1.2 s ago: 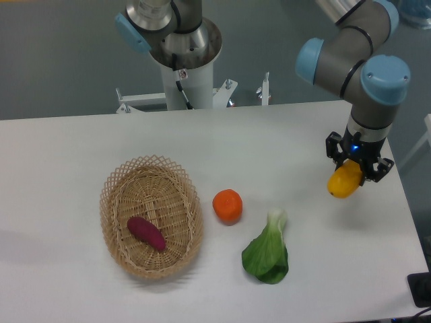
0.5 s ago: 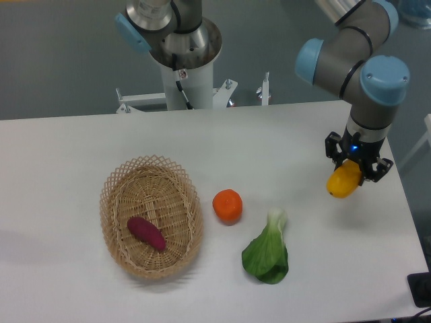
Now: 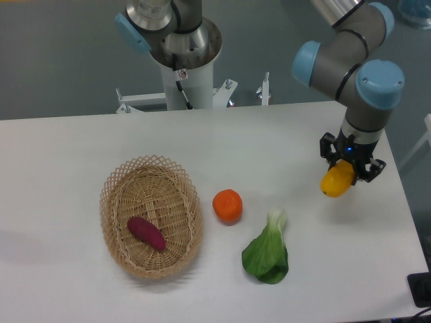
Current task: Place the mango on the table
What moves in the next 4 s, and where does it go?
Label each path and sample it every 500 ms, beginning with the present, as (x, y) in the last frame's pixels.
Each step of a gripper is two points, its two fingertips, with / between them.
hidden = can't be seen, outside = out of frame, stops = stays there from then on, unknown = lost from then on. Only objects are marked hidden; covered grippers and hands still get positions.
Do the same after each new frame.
yellow mango: (339, 177) (317, 173) (287, 167) (261, 164) (252, 163) stops
gripper: (349, 179)/(339, 174) (324, 176)/(316, 170) (295, 169)/(288, 163) (266, 168)/(257, 158) (258, 174)/(241, 152) (270, 179)/(248, 154) (306, 189)/(280, 165) (345, 197)/(312, 176) (358, 197)/(324, 175)

